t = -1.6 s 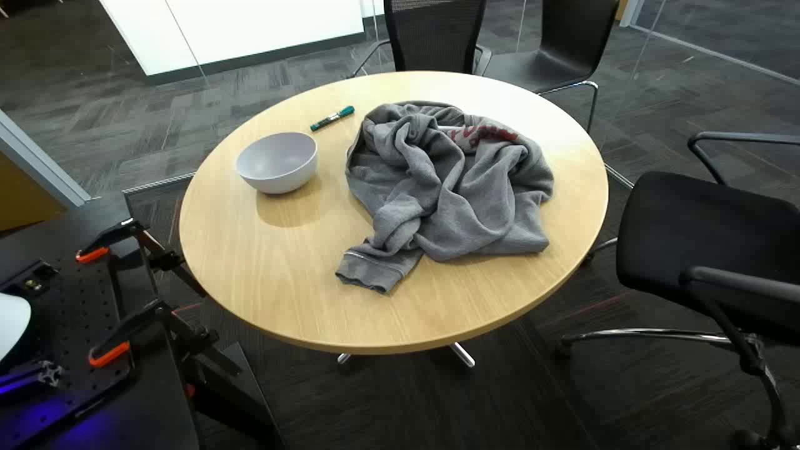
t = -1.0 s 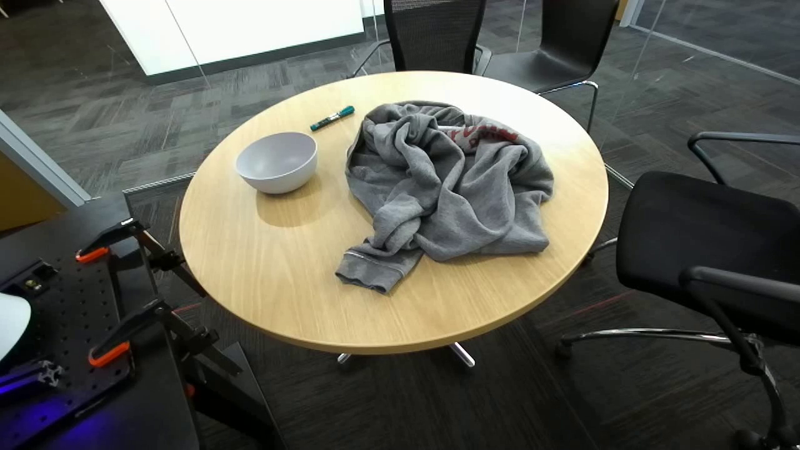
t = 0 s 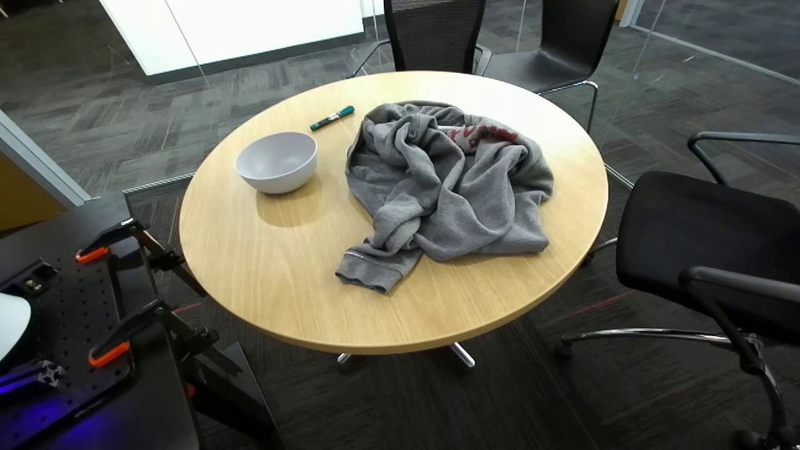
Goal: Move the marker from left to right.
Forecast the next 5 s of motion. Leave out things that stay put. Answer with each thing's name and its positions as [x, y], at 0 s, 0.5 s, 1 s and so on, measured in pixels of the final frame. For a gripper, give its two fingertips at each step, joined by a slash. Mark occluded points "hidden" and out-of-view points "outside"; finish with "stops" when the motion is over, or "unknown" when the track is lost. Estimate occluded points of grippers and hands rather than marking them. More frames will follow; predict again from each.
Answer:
gripper: outside outside [287, 18]/[262, 14] [291, 21]/[267, 18] [315, 53]/[292, 48] [321, 79]/[299, 71] [328, 84]/[306, 76] [330, 92]/[310, 83] [334, 107]/[317, 95] [335, 118]/[319, 106] [333, 117]/[327, 113]

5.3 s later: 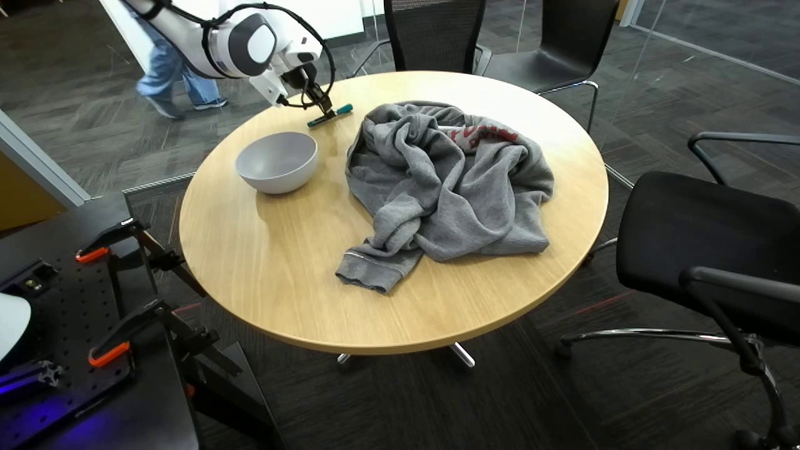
teal marker: [330, 116] [328, 102] [321, 78] [304, 66] [284, 78] [271, 101] [266, 115] [267, 120] [268, 153] [270, 175] [274, 189]
gripper: [331, 115]/[328, 113] [330, 104]/[327, 102] [323, 76]/[321, 74] [305, 64]/[303, 62] [284, 76]/[283, 73] [270, 99]/[271, 95] [264, 112]/[266, 108] [266, 118]/[269, 114] [267, 152]/[270, 147] [269, 176]/[272, 169] [274, 190]/[277, 183]

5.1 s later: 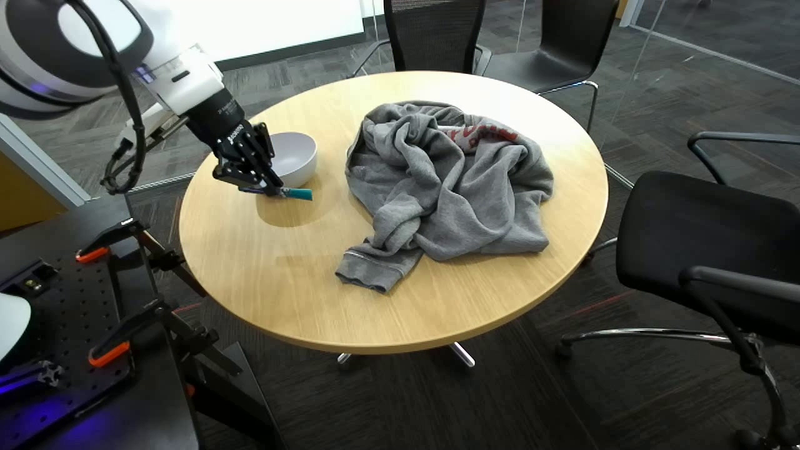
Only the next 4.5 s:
teal marker: [275, 191] [282, 212] [289, 228] [296, 233] stops
gripper: [275, 192]/[278, 186] [281, 213]/[285, 206] [286, 231]/[290, 224] [295, 233]/[299, 225] [288, 240]/[303, 211] [283, 239]/[305, 202] [283, 217]/[306, 178] [288, 192]/[311, 152] [291, 161]/[310, 119] [287, 129]/[301, 85]

